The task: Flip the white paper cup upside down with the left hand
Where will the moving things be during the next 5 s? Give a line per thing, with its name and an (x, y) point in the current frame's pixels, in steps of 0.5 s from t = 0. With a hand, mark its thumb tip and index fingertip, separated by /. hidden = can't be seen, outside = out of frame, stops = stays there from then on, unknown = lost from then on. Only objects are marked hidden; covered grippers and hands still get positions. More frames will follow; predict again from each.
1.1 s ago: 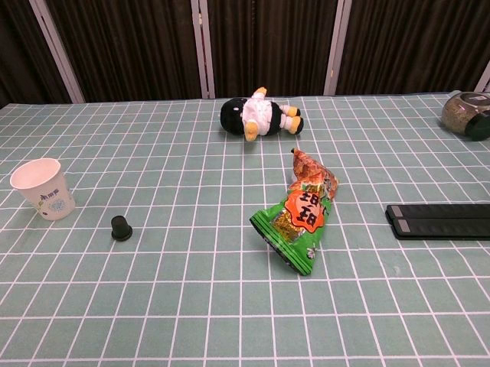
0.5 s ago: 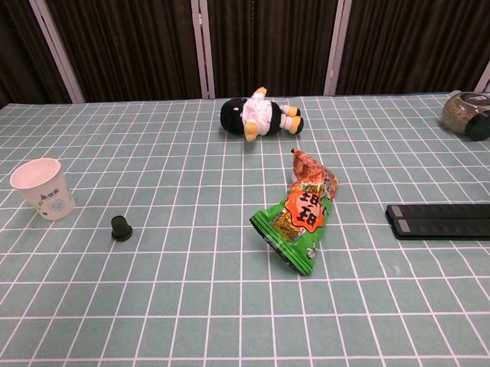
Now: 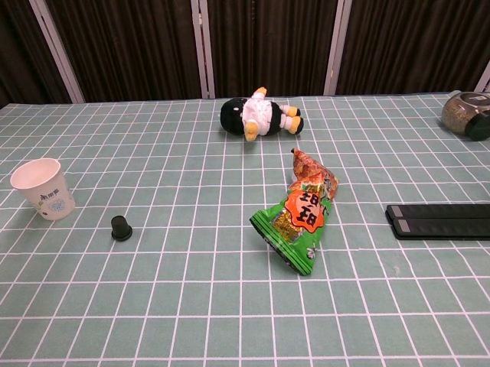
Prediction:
white paper cup: (44, 189) (44, 189) (44, 188) (43, 181) (41, 168) (55, 177) (85, 180) (82, 185) (75, 189) (68, 189) (73, 179)
left robot hand: outside (40, 215)/(48, 147) (58, 209)/(58, 156) (54, 200)/(58, 155) (40, 194)/(64, 149) (40, 203)/(75, 153) (35, 202)/(70, 131) (50, 189)/(63, 129) (67, 206)/(83, 163) (69, 204)/(80, 177) (61, 195)/(85, 164)

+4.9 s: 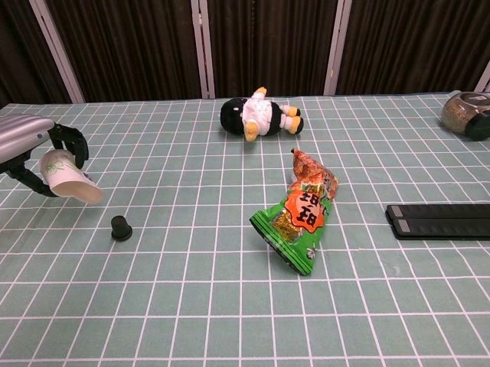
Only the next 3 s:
white paper cup: (69, 177) (88, 186) (94, 193) (106, 201) (122, 224) stops
left robot hand: (58, 195)/(80, 165) (70, 195)/(105, 161) (78, 197)/(115, 164) (88, 208)/(122, 173) (87, 211)/(127, 135) (60, 182)/(96, 83) outside

